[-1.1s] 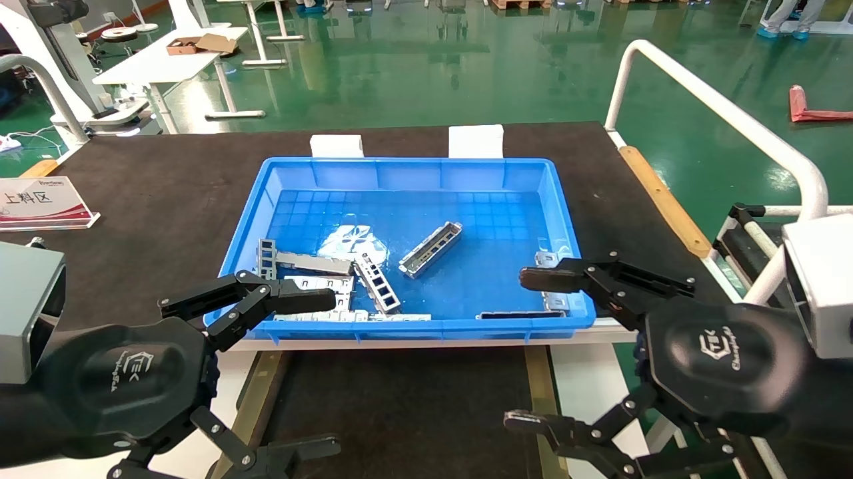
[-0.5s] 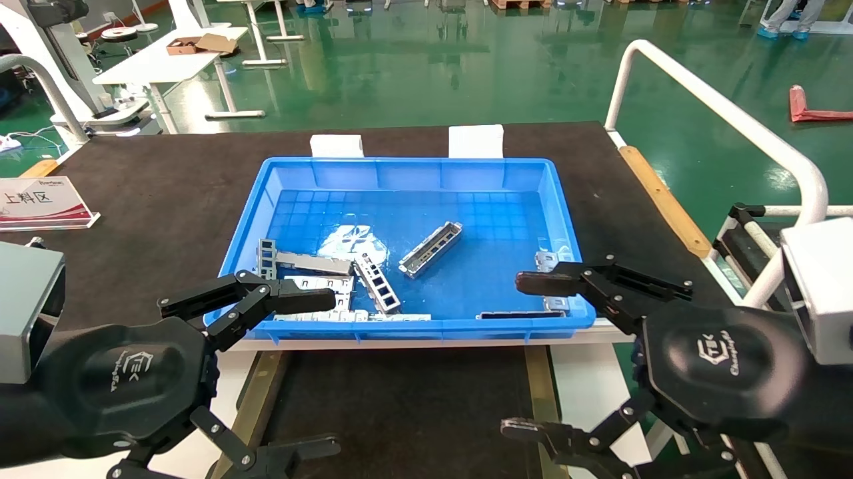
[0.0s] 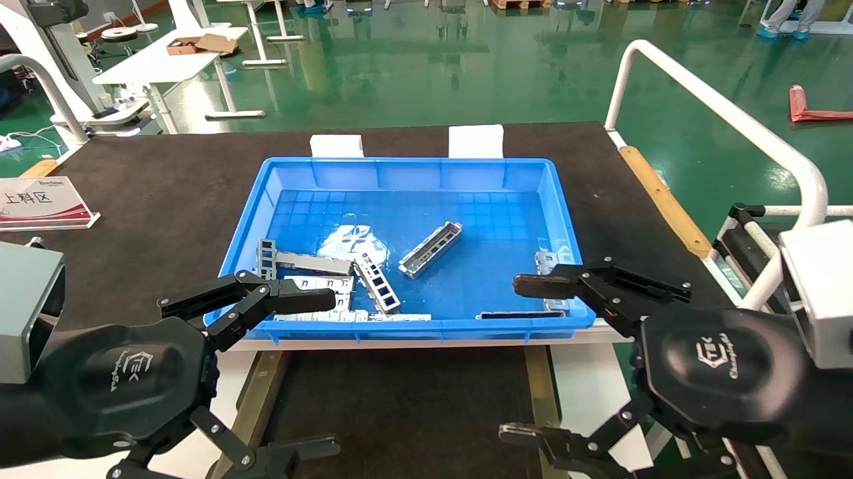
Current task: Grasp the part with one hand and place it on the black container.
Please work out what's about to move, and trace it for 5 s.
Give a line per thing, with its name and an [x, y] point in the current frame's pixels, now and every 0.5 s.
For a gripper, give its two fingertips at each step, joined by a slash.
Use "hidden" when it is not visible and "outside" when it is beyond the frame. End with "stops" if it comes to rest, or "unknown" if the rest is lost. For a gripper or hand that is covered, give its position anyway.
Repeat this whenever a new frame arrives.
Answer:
grey slotted metal part: [431, 249] [431, 249] [431, 249] [431, 249] [431, 249] [431, 249] [431, 249] [431, 249] [431, 249] [449, 237] [467, 225]
robot's left gripper: [317, 436]/[317, 316] [319, 433]/[318, 314] [349, 376]/[337, 280] [406, 314]/[383, 243] [445, 268]/[416, 215] [457, 247]/[425, 208] [447, 257]/[414, 224] [439, 269]/[407, 238] [435, 269]/[410, 247] [435, 262]/[423, 252] [458, 233]/[449, 226]
robot's right gripper: [513, 434]/[513, 284] [512, 439]/[512, 287] [512, 439]/[512, 287] [512, 439]/[512, 287] [512, 439]/[512, 287] [512, 439]/[512, 287] [512, 439]/[512, 287] [511, 437]/[511, 288] [500, 419]/[501, 298] [486, 382]/[488, 325] [483, 360]/[483, 345]

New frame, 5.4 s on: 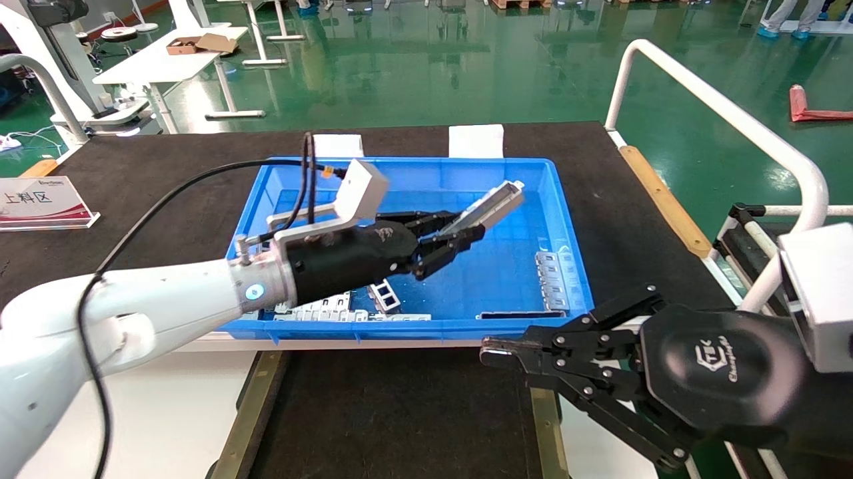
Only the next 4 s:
grey slotted metal part: [481, 216] [461, 280] [440, 345] [420, 410] [420, 395] [417, 391] [416, 395] stops
robot's left gripper: [472, 237]/[463, 228] [473, 340]/[465, 326] [456, 437]/[446, 426] [427, 427]/[416, 422] [422, 406]/[412, 406] [419, 402]/[409, 403] [420, 407]/[409, 408] [427, 407]/[405, 405] [440, 435]/[404, 417]
robot's right gripper: [483, 356]/[483, 348] [483, 356]/[483, 348] [482, 356]/[483, 348] [482, 356]/[483, 348] [482, 356]/[483, 348] [482, 356]/[483, 348] [482, 358]/[483, 346] [485, 379]/[487, 327] [497, 415]/[499, 301]

